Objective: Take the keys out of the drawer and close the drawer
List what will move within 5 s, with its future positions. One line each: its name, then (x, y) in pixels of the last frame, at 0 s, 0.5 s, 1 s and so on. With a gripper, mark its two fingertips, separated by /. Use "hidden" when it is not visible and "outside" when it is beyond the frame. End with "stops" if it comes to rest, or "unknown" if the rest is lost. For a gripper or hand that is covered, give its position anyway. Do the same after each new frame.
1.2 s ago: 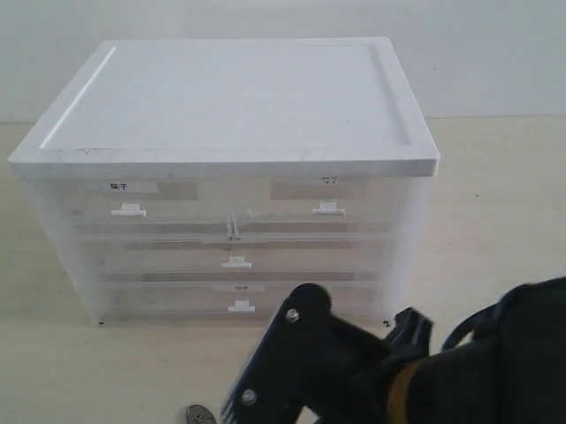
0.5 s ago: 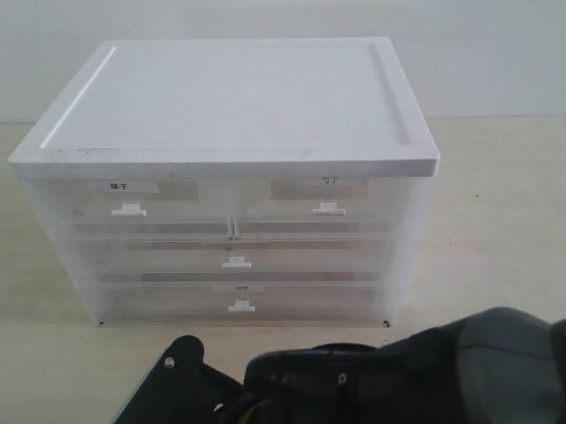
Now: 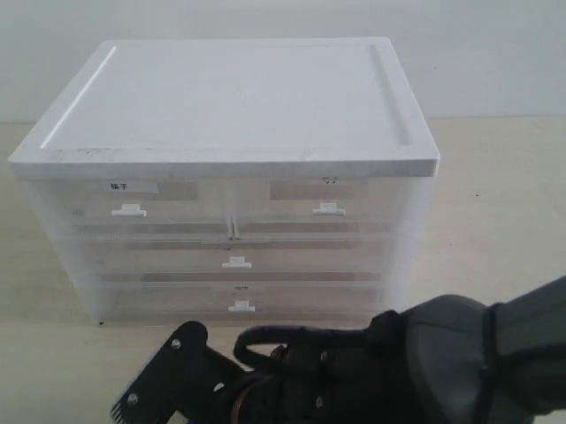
robot's right gripper: outside (239, 379)/(239, 379) (243, 363)/(243, 363) (282, 384)/(282, 384) (279, 343)/(279, 343) (257, 334)/(257, 334) (285, 247)/(285, 247) outside outside outside outside

